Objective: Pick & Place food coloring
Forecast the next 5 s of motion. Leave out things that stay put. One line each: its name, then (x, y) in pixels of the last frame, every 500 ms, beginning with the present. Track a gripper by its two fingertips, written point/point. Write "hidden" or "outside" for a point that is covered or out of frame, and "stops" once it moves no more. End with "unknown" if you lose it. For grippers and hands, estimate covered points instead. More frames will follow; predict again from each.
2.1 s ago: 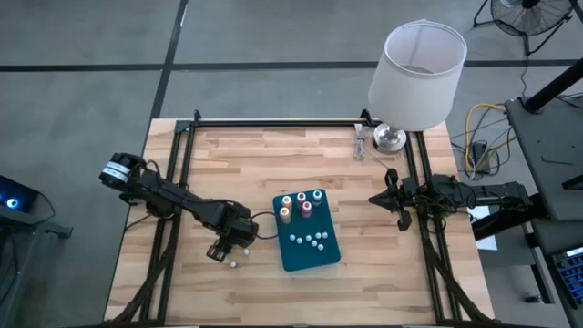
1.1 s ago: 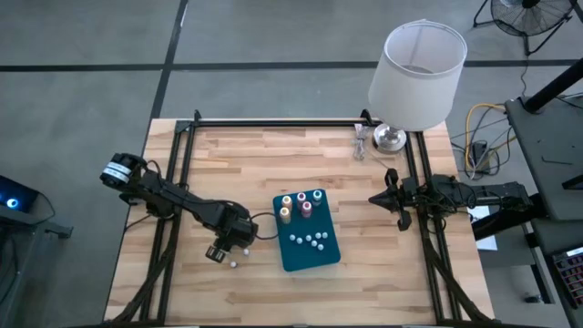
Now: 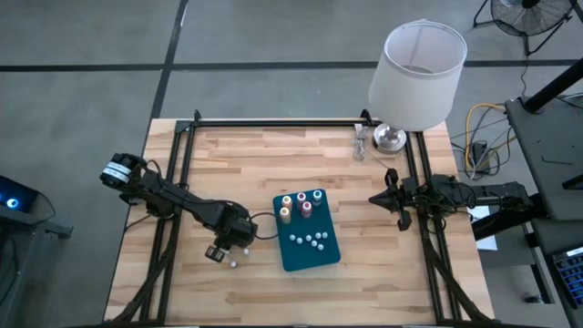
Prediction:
robot's left gripper: (237, 240)/(235, 245) (241, 242)/(239, 245) (258, 237)/(256, 240) (278, 231)/(276, 234) (299, 234)/(296, 237) (299, 235)/(297, 238) (306, 234)/(303, 237) (300, 237)/(298, 240) (301, 245)/(299, 249) (298, 251)/(297, 255) (295, 250)/(294, 253)

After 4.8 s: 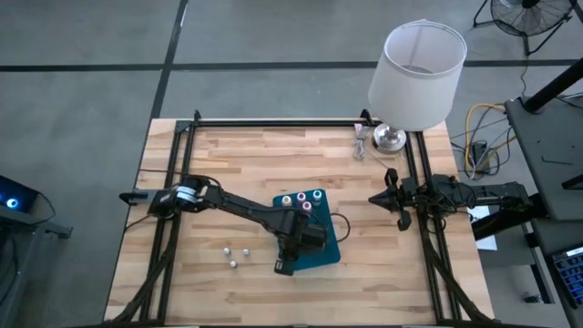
robot's left gripper: (295, 252)/(294, 255) (297, 251)/(296, 254) (295, 251)/(294, 255) (295, 251)/(294, 255) (296, 249)/(294, 256) (294, 245)/(292, 252) (287, 240)/(286, 247) (271, 243)/(269, 251) (255, 243)/(252, 250) (251, 247)/(248, 254) (250, 249)/(247, 256)

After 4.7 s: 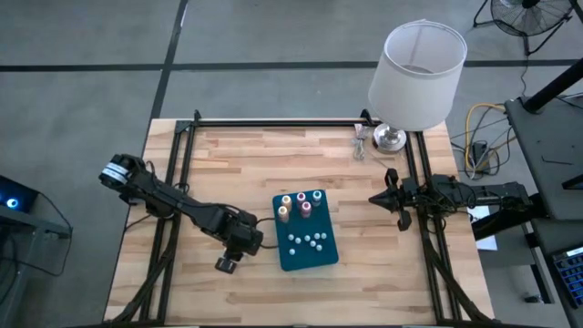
robot's left gripper: (250, 249)/(247, 256) (251, 250)/(248, 257) (252, 251)/(249, 258) (253, 251)/(250, 258) (253, 252)/(251, 256) (254, 252)/(253, 255) (272, 245)/(270, 248) (295, 241)/(294, 244) (307, 245)/(306, 249) (307, 248)/(305, 251) (308, 251)/(306, 254)

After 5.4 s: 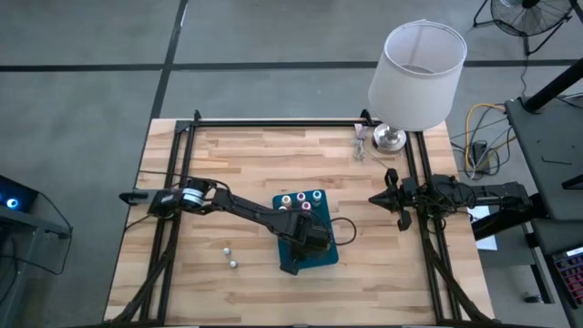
robot's left gripper: (307, 252)/(306, 255) (308, 251)/(305, 256) (308, 249)/(305, 255) (307, 244)/(304, 250) (292, 241)/(290, 247) (260, 246)/(257, 253) (242, 248)/(238, 254) (240, 253)/(233, 261) (233, 246)/(224, 257) (235, 245)/(227, 256) (239, 245)/(231, 256)

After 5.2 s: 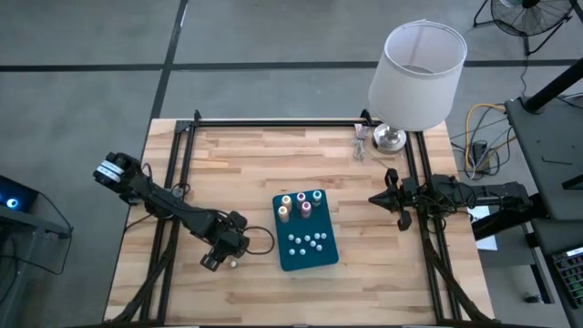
robot's left gripper: (239, 245)/(232, 256) (237, 247)/(231, 256) (236, 248)/(232, 253) (238, 248)/(236, 251) (254, 241)/(252, 245) (277, 233)/(275, 237) (299, 224)/(298, 228) (302, 224)/(299, 226) (303, 221)/(299, 223) (295, 223)/(292, 224) (293, 227)/(290, 228)

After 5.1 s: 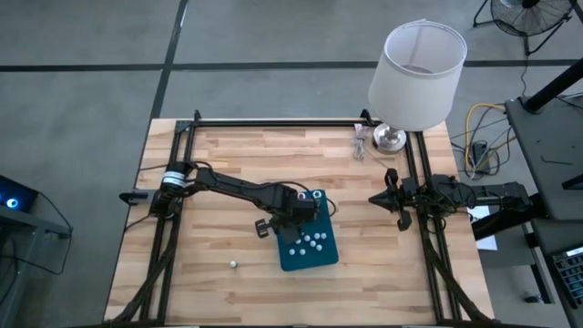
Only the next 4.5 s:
robot's left gripper: (293, 228)/(290, 229) (291, 230)/(288, 231) (291, 231)/(288, 232) (293, 231)/(290, 233) (294, 231)/(289, 233) (294, 226)/(289, 229) (295, 225)/(290, 228) (288, 222)/(283, 226) (267, 226)/(264, 232) (252, 235)/(248, 241)

